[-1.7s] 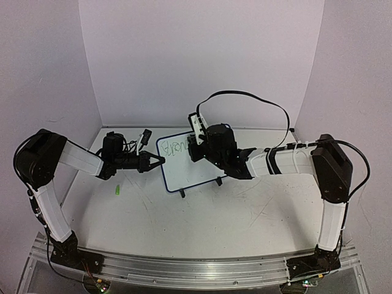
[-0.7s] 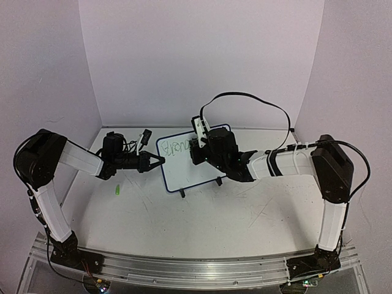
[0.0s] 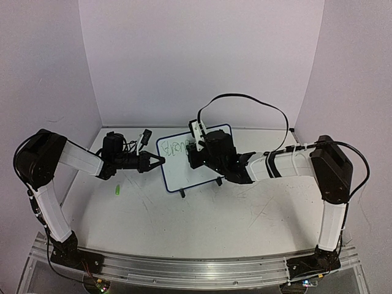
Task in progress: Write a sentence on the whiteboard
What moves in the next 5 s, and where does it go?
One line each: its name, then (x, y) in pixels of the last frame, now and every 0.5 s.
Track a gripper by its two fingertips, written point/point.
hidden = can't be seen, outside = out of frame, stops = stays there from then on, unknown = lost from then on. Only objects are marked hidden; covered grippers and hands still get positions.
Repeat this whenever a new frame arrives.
green marker: (188, 147) (192, 142) (197, 137) (194, 136) (196, 135) (197, 135) (197, 133) (196, 132) (194, 135) (195, 140) (199, 137)
right gripper: (187, 148)/(190, 146) (191, 142)/(194, 140) (195, 137)/(198, 135) (193, 136)/(196, 134) (195, 135)/(198, 133) (196, 135)/(199, 133) (195, 133)/(199, 131) (194, 131)/(197, 129) (193, 135)/(196, 133) (194, 140)/(197, 138) (198, 137)/(201, 135)

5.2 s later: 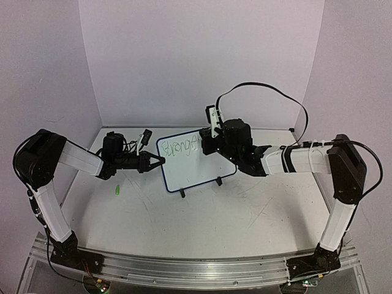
green marker: (201, 134) (201, 133) (200, 133) (200, 137) (200, 139) (200, 140) (201, 135) (203, 134) (207, 134) (214, 134) (215, 131)
right gripper: (200, 134)/(203, 132) (200, 133)/(203, 131) (198, 132)/(201, 130) (198, 136)/(201, 134) (199, 139)/(202, 137) (199, 139)/(202, 137) (200, 135)/(203, 133) (202, 134)/(205, 132) (206, 134)/(209, 132) (213, 134)/(216, 132) (214, 130)/(217, 128)

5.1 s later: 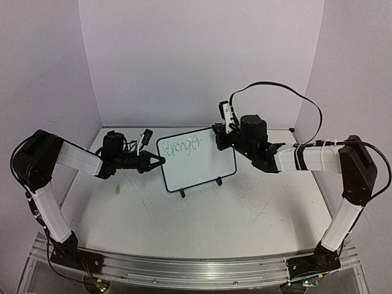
green marker: (214, 129) (185, 149) (174, 154) (171, 156) (171, 161) (174, 169) (172, 167) (170, 162) (169, 158) (171, 165) (174, 166)
right gripper: (213, 128)/(216, 126) (183, 149)/(186, 147) (173, 154)/(175, 152) (169, 156)/(172, 154) (170, 161)/(172, 159) (173, 170)/(175, 168) (170, 168)/(172, 165) (168, 162)/(171, 160) (167, 157)/(170, 155) (169, 165)/(172, 163) (172, 166)/(175, 164)

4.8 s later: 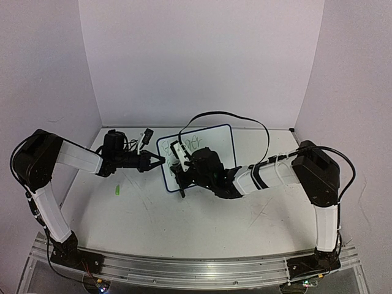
green marker: (173, 168) (175, 161) (173, 159) (168, 161) (173, 160) (174, 155) (174, 154) (174, 156) (176, 162) stops
right gripper: (171, 169)/(174, 167) (173, 161)/(176, 159) (171, 159)/(174, 157) (167, 161)/(170, 159) (171, 160)/(174, 157) (172, 155)/(175, 152) (172, 154)/(175, 151) (172, 156)/(175, 154) (174, 162)/(177, 159) stops

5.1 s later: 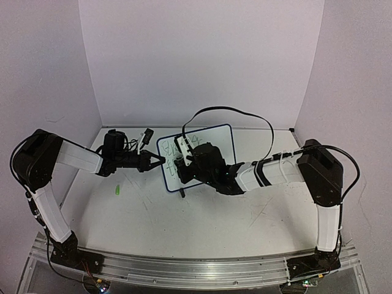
green marker: (176, 163) (177, 164) (179, 165) (181, 163) (183, 160) (185, 157) (186, 157) (186, 157) (185, 158) (181, 158) (182, 161)
right gripper: (175, 163)/(178, 160) (176, 164)/(179, 161) (178, 165)/(181, 163) (179, 164)/(182, 161) (182, 160)/(185, 158) (183, 158)/(186, 155) (184, 157)/(187, 155) (185, 157)/(188, 155) (184, 158)/(187, 156) (179, 158)/(183, 156) (181, 161)/(184, 159)

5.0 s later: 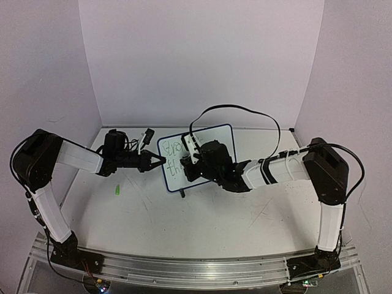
green marker: (182, 161) (183, 163) (184, 162) (184, 160) (189, 163) (190, 153) (187, 156) (186, 157) stops
right gripper: (181, 162)/(184, 159) (182, 164)/(185, 162) (182, 162)/(185, 160) (183, 160)/(186, 158) (187, 163)/(191, 161) (188, 152)/(191, 150) (186, 156)/(189, 153) (185, 156)/(188, 154) (186, 161)/(189, 158) stops

